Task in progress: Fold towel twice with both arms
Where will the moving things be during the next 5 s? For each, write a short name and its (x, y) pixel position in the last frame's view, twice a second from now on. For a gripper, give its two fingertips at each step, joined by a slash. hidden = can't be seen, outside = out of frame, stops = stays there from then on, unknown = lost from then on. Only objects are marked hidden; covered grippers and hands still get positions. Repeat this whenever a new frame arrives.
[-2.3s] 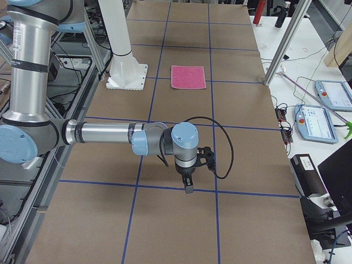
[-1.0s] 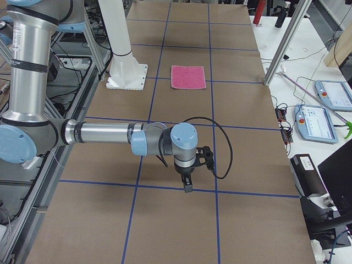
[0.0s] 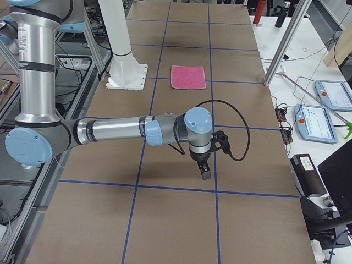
robot's left gripper: outside outside (204, 9)/(200, 12) (197, 20)/(196, 21) (186, 33)/(188, 33) (176, 46)/(179, 46) (169, 55)/(173, 56) (169, 62)/(173, 63) (170, 64)/(174, 65) (173, 64)/(176, 65) (173, 66)/(176, 65)
robot's right gripper: (198, 158)/(205, 176) (203, 151)/(209, 169) (206, 133)/(208, 151) (200, 112)/(197, 129) (193, 99)/(187, 113) (186, 92)/(179, 104) (181, 86)/(174, 97) (182, 80)/(175, 88) (182, 78)/(176, 86) stops

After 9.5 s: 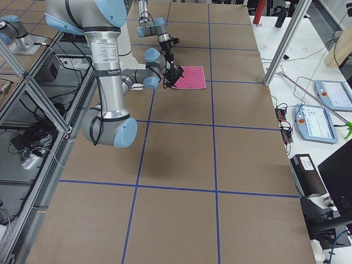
robot's left gripper: (172, 68)/(173, 67) (172, 67)/(173, 67) (172, 67)/(172, 67) (172, 67)/(172, 67) (172, 67)/(172, 67) (172, 67)/(172, 67) (172, 67)/(172, 67) (172, 67)/(172, 67) (171, 65)/(171, 65) stops
robot's right gripper: (183, 78)/(176, 87) (183, 79)/(176, 87) (182, 83)/(176, 91) (180, 82)/(174, 90) (177, 82)/(171, 89) (176, 84)/(171, 89) (175, 85)/(174, 87) (175, 84)/(175, 84) (171, 77)/(171, 77) (168, 75)/(168, 75) (172, 78)/(172, 78)

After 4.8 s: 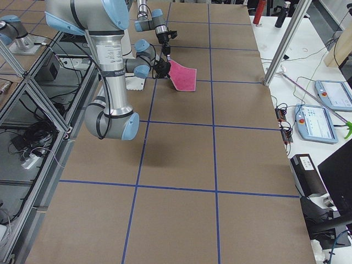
robot's left gripper: (169, 62)/(169, 62) (171, 64)/(171, 64) (177, 63)/(177, 63) (181, 62)/(181, 62) (183, 61)/(183, 61) (184, 62)/(184, 62) (186, 63)/(186, 63) (187, 65)/(187, 65) (188, 66)/(188, 66) (189, 66)/(189, 66) (189, 66)/(192, 66)
robot's right gripper: (169, 77)/(169, 77) (177, 80)/(177, 80) (180, 80)/(180, 80) (182, 82)/(182, 82) (184, 84)/(184, 84) (187, 82)/(187, 82) (188, 82)/(188, 82) (191, 81)/(190, 81) (191, 82)/(191, 82) (192, 84)/(192, 84) (196, 80)/(191, 86)

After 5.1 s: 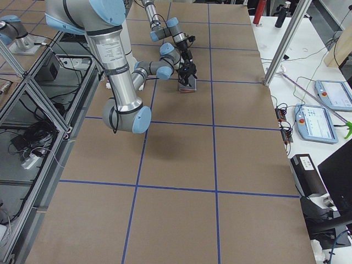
pink and grey towel: (188, 80) (188, 80) (188, 80) (188, 80) (188, 80) (188, 80) (188, 80) (188, 79) (188, 76) (188, 72) (188, 68)
robot's left gripper: (189, 66)/(192, 66) (188, 63)/(191, 63) (187, 62)/(190, 62) (184, 63)/(188, 63) (181, 66)/(185, 66) (181, 67)/(184, 67) (181, 68)/(184, 68) (181, 68)/(183, 69) (182, 68)/(183, 68) (184, 63)/(184, 63) (187, 52)/(187, 52)
robot's right gripper: (196, 79)/(191, 86) (201, 76)/(195, 86) (209, 82)/(204, 93) (216, 92)/(216, 103) (219, 104)/(223, 116) (219, 106)/(223, 118) stops

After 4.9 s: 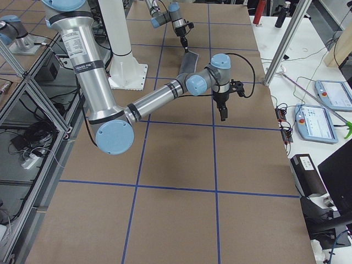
pink and grey towel: (188, 68) (188, 68) (188, 69) (187, 71) (187, 73) stops
robot's left gripper: (187, 53)/(187, 53) (188, 53)/(188, 53) (188, 58)/(188, 58) (185, 63)/(185, 63) (186, 70)/(186, 71) (187, 72)/(187, 73) (188, 65)/(188, 69) (193, 46)/(191, 53) (201, 26)/(197, 32) (203, 6)/(199, 12) outside/(195, 5)
robot's right gripper: (219, 108)/(223, 120) (219, 108)/(223, 120) (220, 108)/(223, 120) (220, 108)/(224, 121) (220, 109)/(224, 121) (220, 109)/(224, 121) (223, 114)/(227, 127) (220, 141)/(226, 156) (200, 171)/(202, 189) (192, 179)/(192, 199) (192, 178)/(192, 198)

